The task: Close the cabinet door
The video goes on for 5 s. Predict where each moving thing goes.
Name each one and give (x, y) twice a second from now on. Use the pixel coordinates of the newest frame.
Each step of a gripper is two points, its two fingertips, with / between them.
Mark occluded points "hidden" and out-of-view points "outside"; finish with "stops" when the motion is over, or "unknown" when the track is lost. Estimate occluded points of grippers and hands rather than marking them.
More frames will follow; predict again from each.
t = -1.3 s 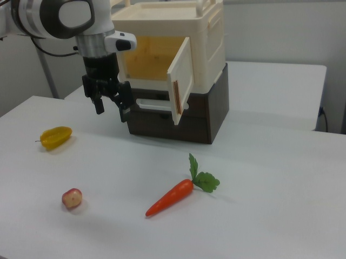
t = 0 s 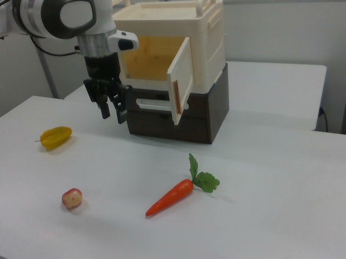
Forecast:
cream cabinet door: (181, 79) (181, 79) (181, 79) (180, 79) (180, 79) (169, 77) (158, 73) (158, 68) (157, 63) (157, 59) (157, 59)
gripper: (123, 122)/(108, 117) (127, 120)/(127, 119) (153, 125)/(153, 125) (196, 117)/(195, 117) (203, 101)/(203, 101) (180, 89)/(180, 90) (157, 83)/(157, 83) (146, 74)/(146, 75) (140, 66)/(140, 66) (143, 64)/(142, 64) (139, 82)/(139, 82)

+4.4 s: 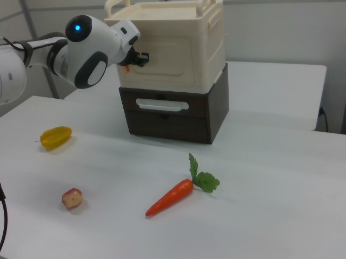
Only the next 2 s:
gripper: (142, 64)/(142, 64) (141, 76)/(140, 76) (135, 98)/(132, 97) (141, 121)/(125, 115) (140, 122)/(117, 114)

